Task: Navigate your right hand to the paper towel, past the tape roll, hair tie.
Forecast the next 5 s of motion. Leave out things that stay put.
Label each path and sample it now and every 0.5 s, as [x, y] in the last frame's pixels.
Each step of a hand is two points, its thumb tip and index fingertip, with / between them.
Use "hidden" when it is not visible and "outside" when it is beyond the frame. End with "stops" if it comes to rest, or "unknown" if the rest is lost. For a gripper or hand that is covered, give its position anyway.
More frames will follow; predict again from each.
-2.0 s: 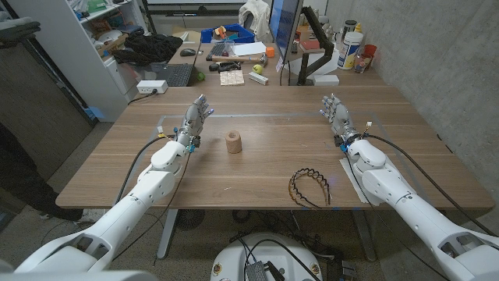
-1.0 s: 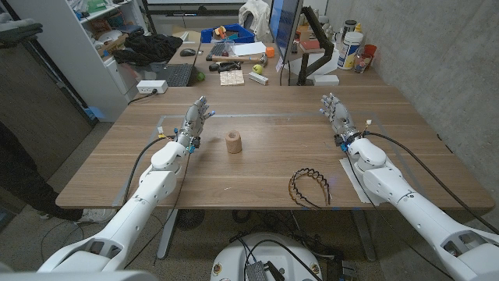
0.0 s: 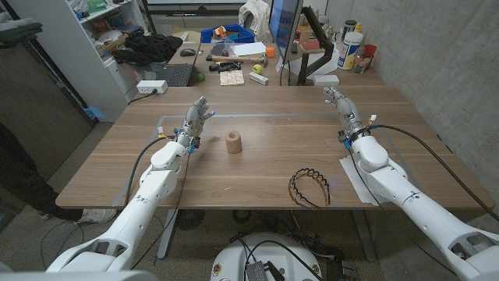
right hand: [325, 101]/[328, 88] [328, 97]/[327, 87] [331, 94]/[327, 86] [333, 93]/[327, 87] [335, 93]/[327, 89] [337, 94]/[329, 91] [339, 97]/[331, 94] [342, 100]/[334, 97] [344, 103]/[338, 100] [345, 105]/[341, 102] [345, 108]/[342, 105]

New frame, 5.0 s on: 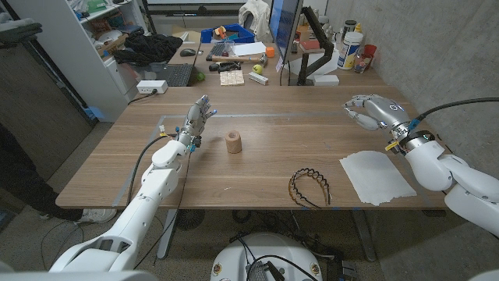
right hand: [345, 108]/[342, 105] [347, 112]/[345, 108] [349, 115]/[347, 112] [351, 118]/[350, 116] [352, 122]/[351, 119] [353, 126]/[352, 123] [354, 131]/[354, 127] [355, 135]/[355, 130] [355, 138]/[355, 133] [356, 141]/[355, 136] [356, 143]/[355, 137]

